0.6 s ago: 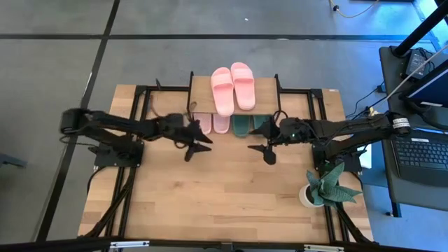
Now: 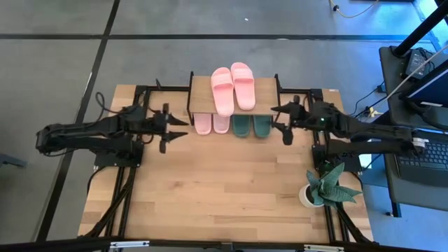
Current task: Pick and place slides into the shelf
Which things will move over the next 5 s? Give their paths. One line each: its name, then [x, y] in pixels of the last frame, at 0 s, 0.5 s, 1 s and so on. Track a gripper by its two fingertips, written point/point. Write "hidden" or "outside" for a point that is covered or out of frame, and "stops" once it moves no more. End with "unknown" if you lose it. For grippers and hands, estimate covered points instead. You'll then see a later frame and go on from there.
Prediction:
robot's left gripper: [188, 125]/[188, 133] [175, 123]/[175, 131] stops
robot's right gripper: [266, 122]/[269, 110] [279, 121]/[282, 110] [283, 124]/[286, 113] [286, 126]/[289, 115] [283, 128]/[285, 119] stops

